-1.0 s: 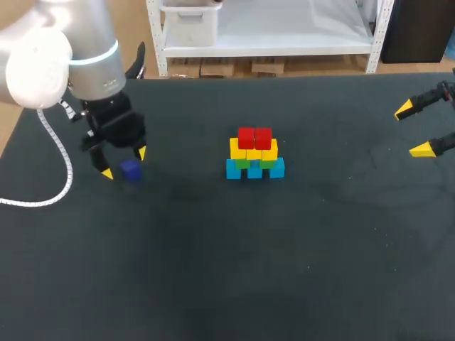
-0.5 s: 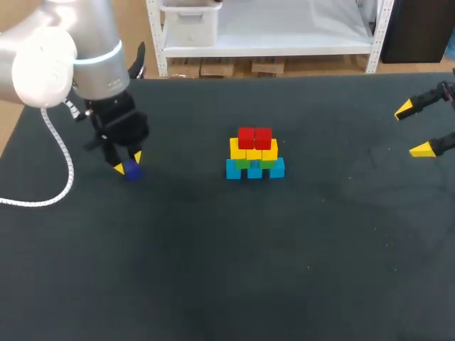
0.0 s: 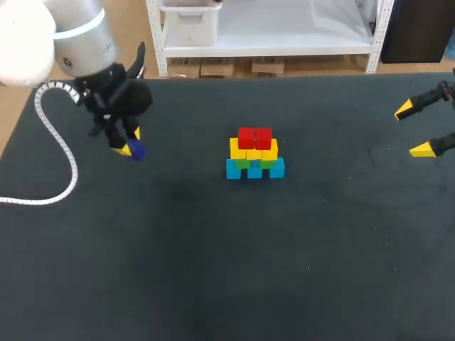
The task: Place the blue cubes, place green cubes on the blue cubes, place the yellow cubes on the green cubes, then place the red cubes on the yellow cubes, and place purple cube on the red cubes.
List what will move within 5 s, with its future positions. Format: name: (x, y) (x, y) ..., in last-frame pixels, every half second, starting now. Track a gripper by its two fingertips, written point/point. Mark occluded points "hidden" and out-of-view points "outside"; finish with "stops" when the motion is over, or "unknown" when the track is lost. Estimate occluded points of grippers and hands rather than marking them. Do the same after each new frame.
purple cube: (136, 149) (175, 117) (224, 109) (259, 112) (262, 124) (258, 126) stops
robot's left gripper: (136, 141)/(129, 151) (170, 111)/(170, 122) (221, 102)/(221, 113) (255, 105)/(254, 116) (255, 118)/(255, 128) (251, 119)/(252, 130) stops

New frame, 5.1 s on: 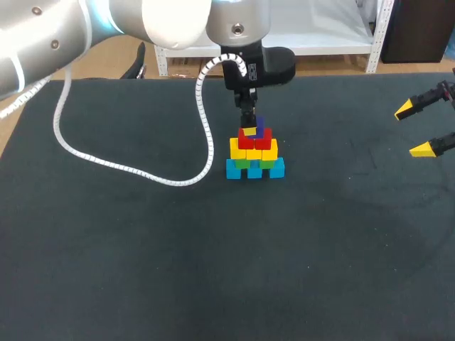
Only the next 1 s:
robot's left gripper: (249, 121)/(250, 131) (249, 119)/(250, 132) (250, 88)/(249, 119)

